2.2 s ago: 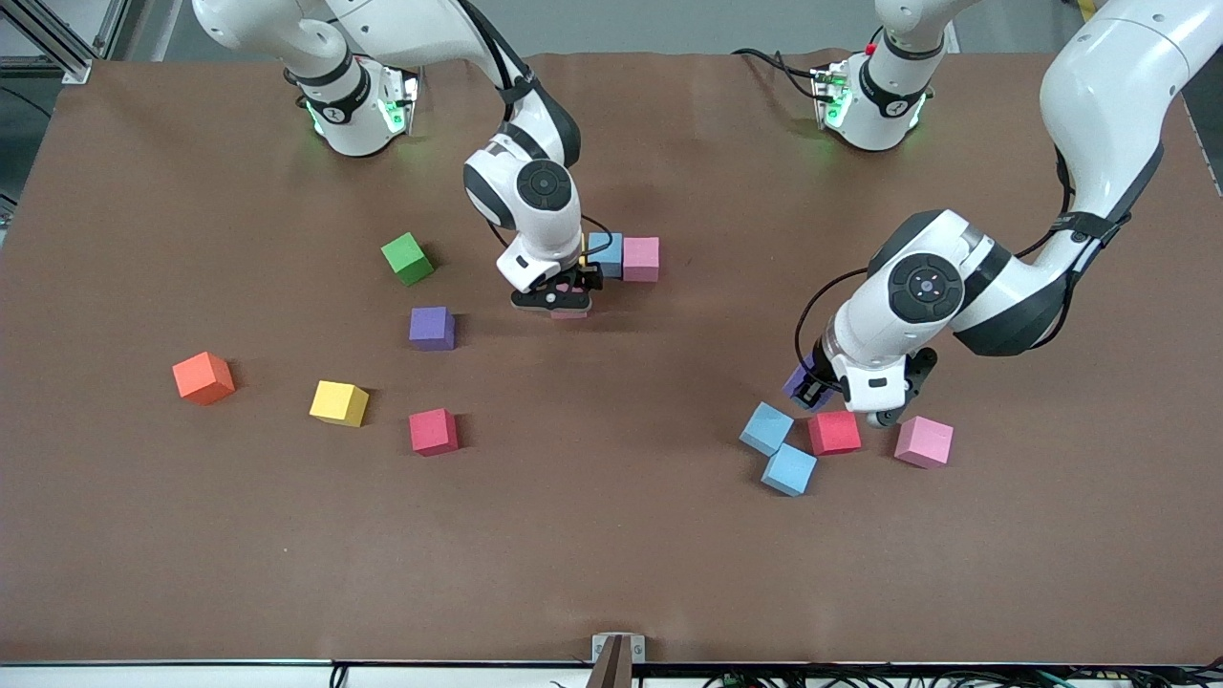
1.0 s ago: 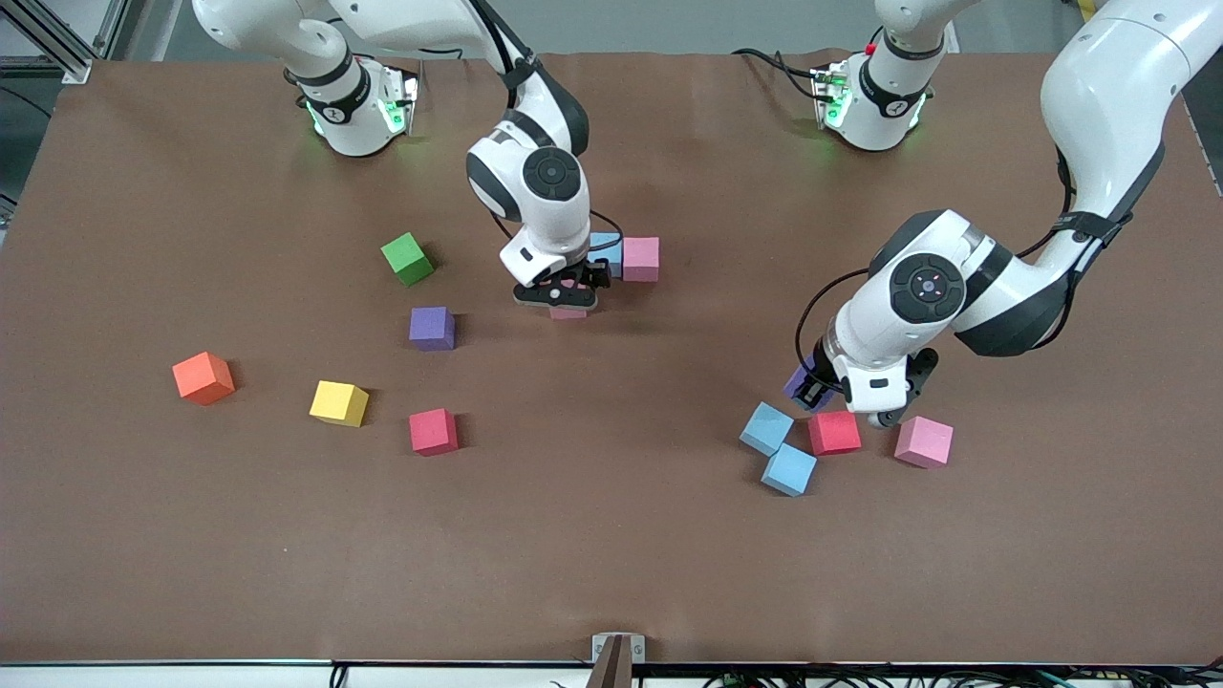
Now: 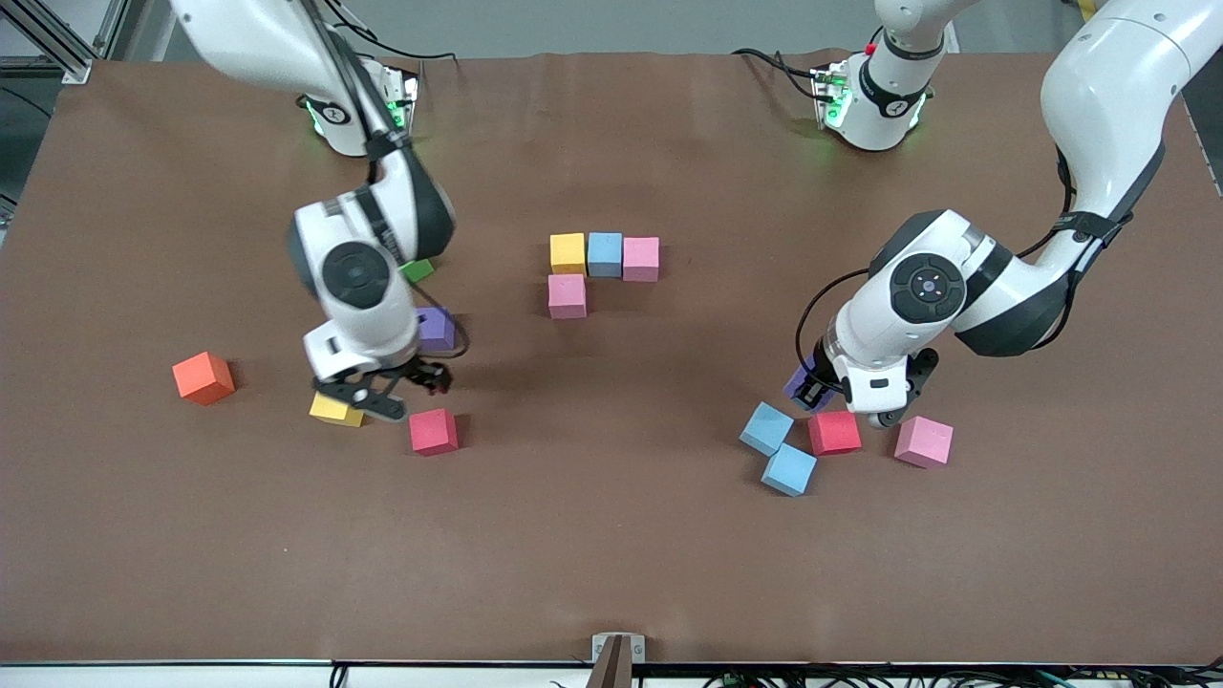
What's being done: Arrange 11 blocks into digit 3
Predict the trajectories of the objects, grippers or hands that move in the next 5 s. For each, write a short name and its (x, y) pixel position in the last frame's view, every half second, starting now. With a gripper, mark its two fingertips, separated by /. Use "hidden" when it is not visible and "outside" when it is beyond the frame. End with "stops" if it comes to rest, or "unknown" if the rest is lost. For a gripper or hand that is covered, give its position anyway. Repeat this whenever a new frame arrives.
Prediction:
yellow block: (338, 403) (338, 403) (338, 403) (338, 403) (338, 403) (340, 405) (339, 403) (336, 401) (364, 383) (443, 356) (525, 345)
robot's right gripper: (378, 371)/(431, 390) (317, 398)/(369, 409) (298, 409)/(349, 418) (311, 412)/(356, 419) (324, 400)/(371, 411) (313, 394)/(356, 409) (313, 394)/(356, 407) (321, 399)/(351, 404) (330, 377)/(363, 378) (432, 350)/(466, 343) (521, 345)/(554, 339)

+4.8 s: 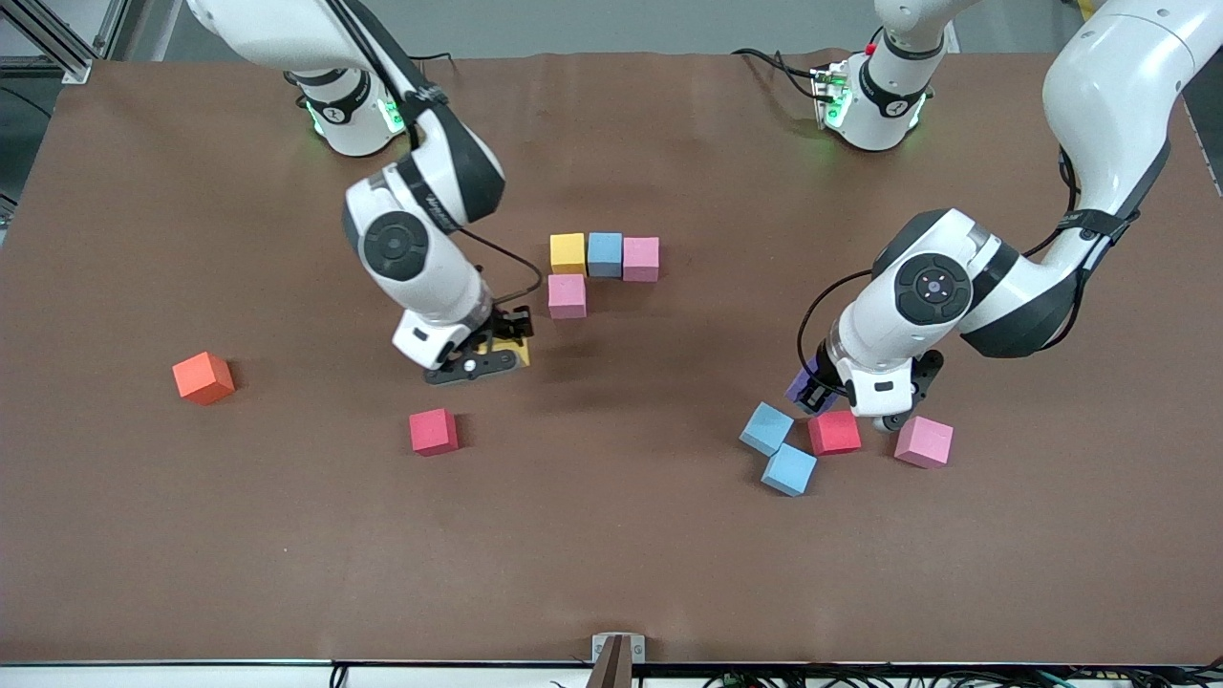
yellow block: (504, 346) (550, 344) (559, 349) (563, 343) (565, 339) (566, 335) (567, 331) stops
robot's right gripper: (486, 348)/(519, 341) (534, 351)/(566, 347) (542, 361)/(574, 357) (544, 355)/(575, 351) (549, 347)/(579, 344) (549, 343)/(579, 341) (548, 336)/(578, 334) (550, 337)/(581, 336) (554, 334)/(584, 333) stops

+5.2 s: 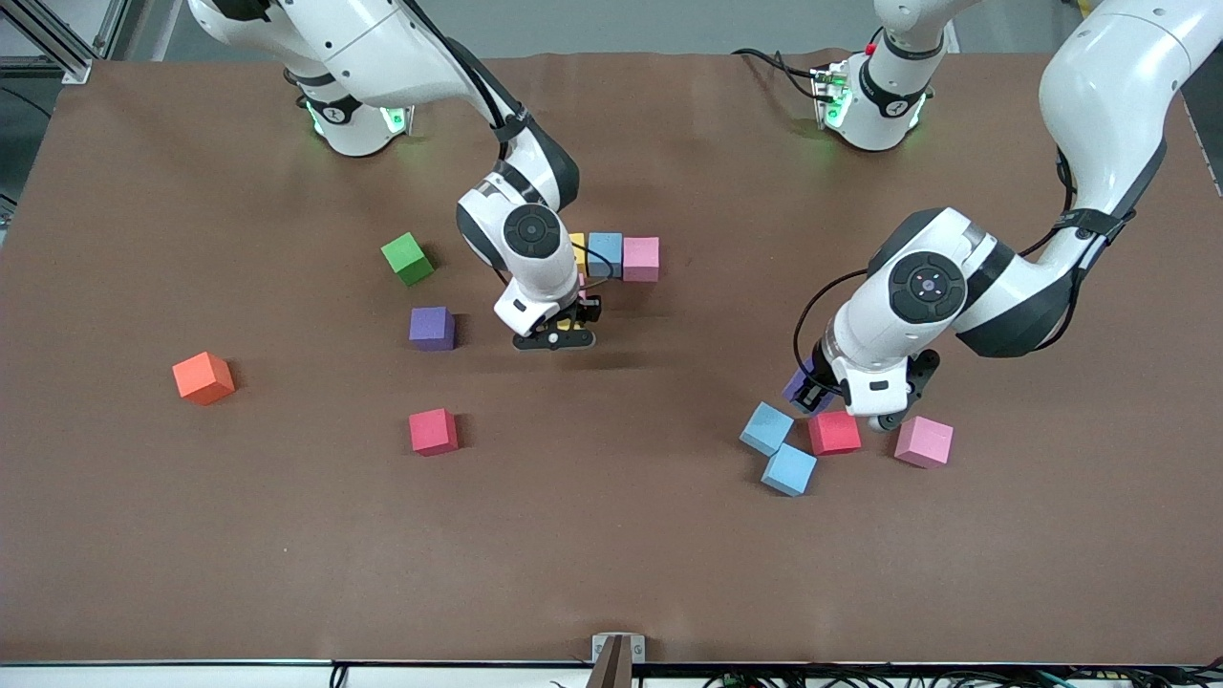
purple block: (808, 390) (808, 390) (808, 390) (809, 390) (812, 390) (812, 390) (812, 390) (810, 390) (805, 388) (765, 371) (719, 363)
robot's left gripper: (802, 399)/(821, 372) (801, 399)/(820, 372) (800, 398)/(819, 371) (803, 399)/(822, 372) (806, 401)/(824, 374) (805, 401)/(824, 374) (805, 402)/(824, 375) (804, 401)/(822, 374) (801, 400)/(818, 372) (761, 385)/(766, 352) (722, 382)/(716, 349)

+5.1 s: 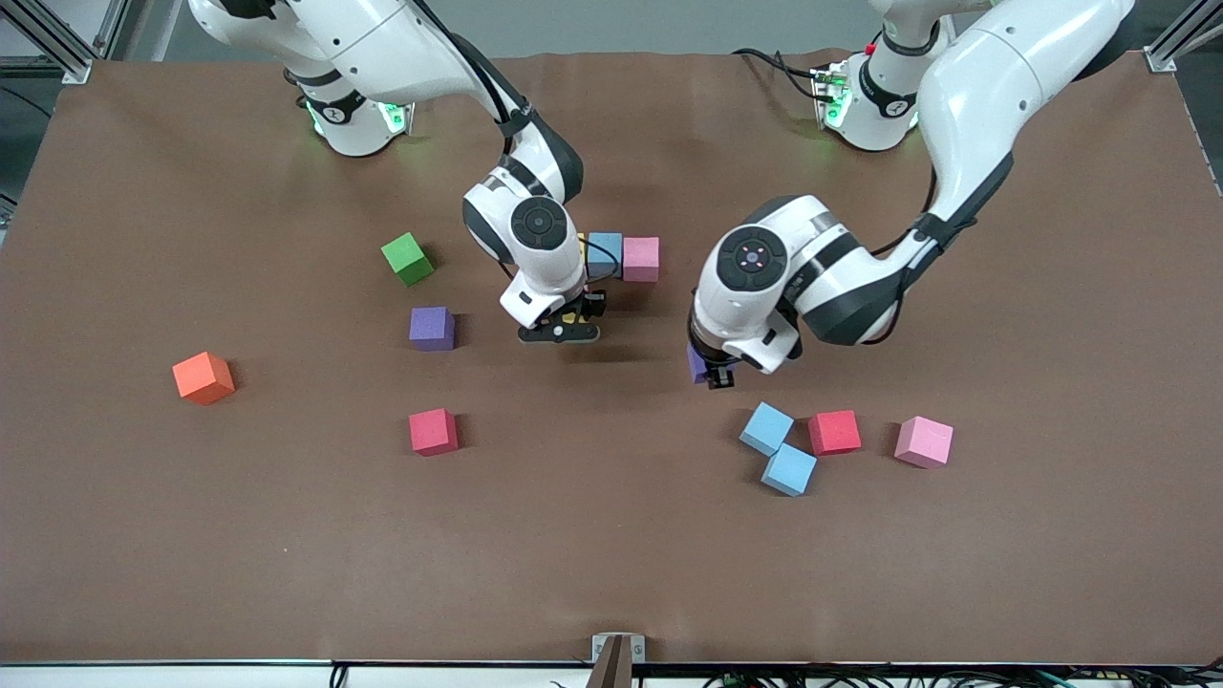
purple block: (709, 361) (694, 356) (694, 361) (696, 363) (688, 356) (683, 347) (679, 339) (677, 337) (665, 331) (637, 321) (621, 321)
robot's left gripper: (710, 376)/(704, 343) (694, 373)/(688, 340) (695, 377)/(689, 344) (696, 378)/(690, 344) (687, 371)/(683, 338) (678, 355)/(675, 323) (677, 353)/(674, 321) (677, 354)/(675, 322) (667, 348)/(666, 317) (635, 328)/(636, 299) (621, 338)/(622, 308)
robot's right gripper: (555, 321)/(585, 319) (555, 321)/(585, 319) (553, 321)/(590, 319) (545, 322)/(594, 319) (544, 322)/(592, 319) (543, 322)/(591, 319) (541, 321)/(590, 318) (539, 316)/(589, 313) (497, 321)/(552, 322) (364, 327)/(425, 332) (245, 352)/(311, 353)

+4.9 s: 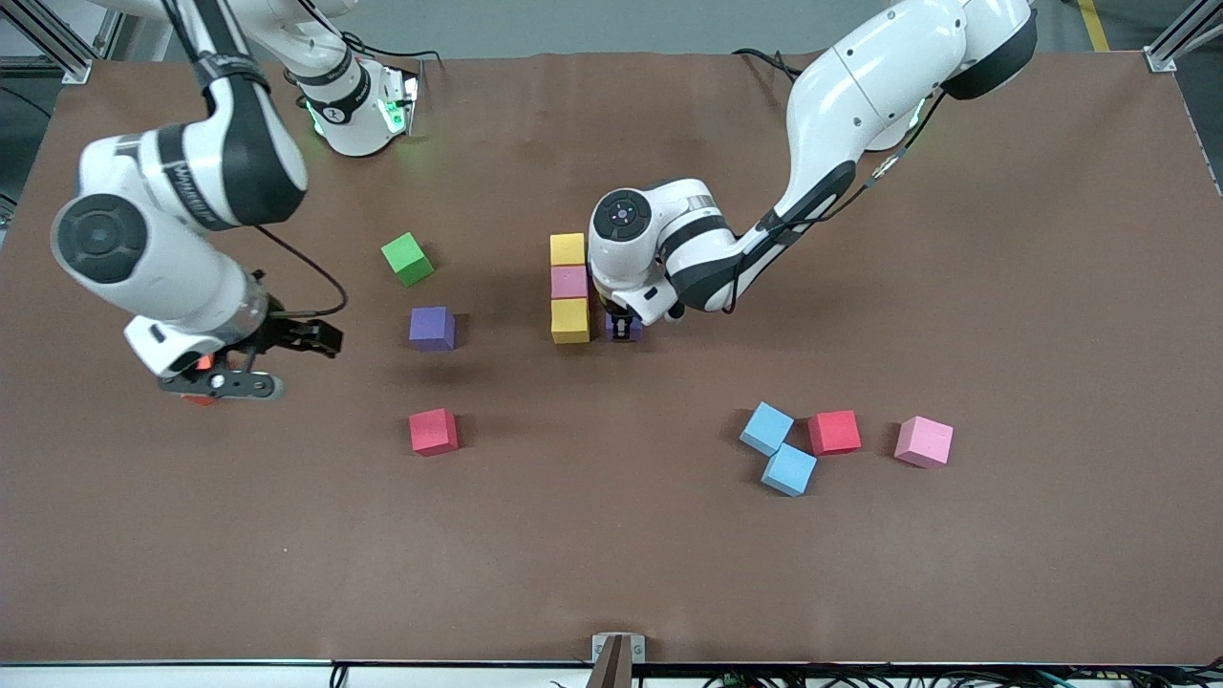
robot's left gripper: (622, 335)/(622, 305) (612, 339)/(612, 309) (606, 339)/(606, 310) (601, 345)/(601, 308) (603, 351)/(603, 306) (603, 332)/(604, 285) (685, 385)/(690, 333) (753, 416)/(769, 366) (760, 424)/(781, 378) (764, 440)/(785, 395) (761, 449)/(782, 404)
robot's right gripper: (266, 348)/(330, 351) (161, 353)/(229, 347) (140, 335)/(209, 330) (75, 302)/(152, 299) (63, 295)/(142, 292) (43, 297)/(127, 294) (66, 291)/(146, 286) (88, 284)/(166, 276) (81, 288)/(160, 282) (71, 282)/(150, 277) (70, 282)/(150, 277)

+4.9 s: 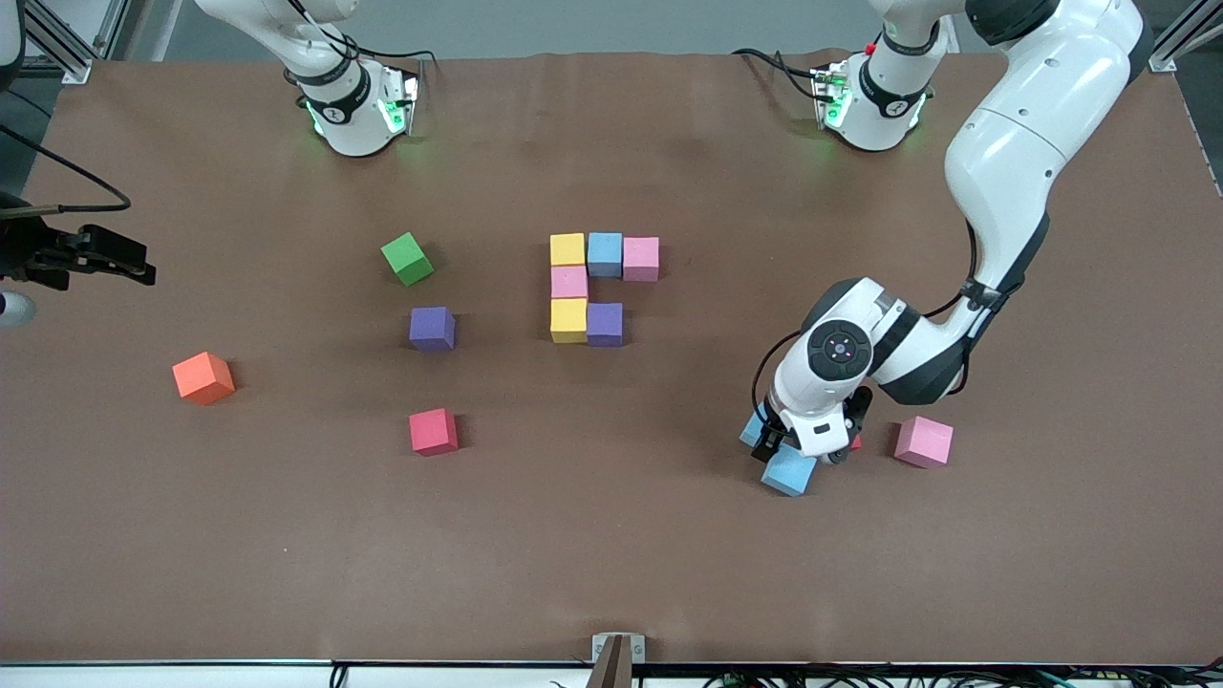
light blue block: (766, 428) (766, 430) (762, 422) (745, 388) (706, 351) (671, 335) (656, 335) (648, 331) stops
robot's left gripper: (762, 448)/(783, 403) (756, 453)/(777, 411) (762, 447)/(774, 422) (742, 396)/(747, 367) (708, 361)/(707, 333) (670, 347)/(670, 320) (654, 352)/(654, 325) (647, 346)/(647, 320) (644, 343)/(644, 317) stops
robot's right gripper: (72, 282)/(151, 277) (69, 276)/(148, 271) (58, 274)/(138, 270) (54, 272)/(135, 268) (43, 249)/(126, 245) (51, 233)/(132, 227) (62, 231)/(144, 224) (63, 227)/(145, 219) (58, 216)/(145, 209) stops

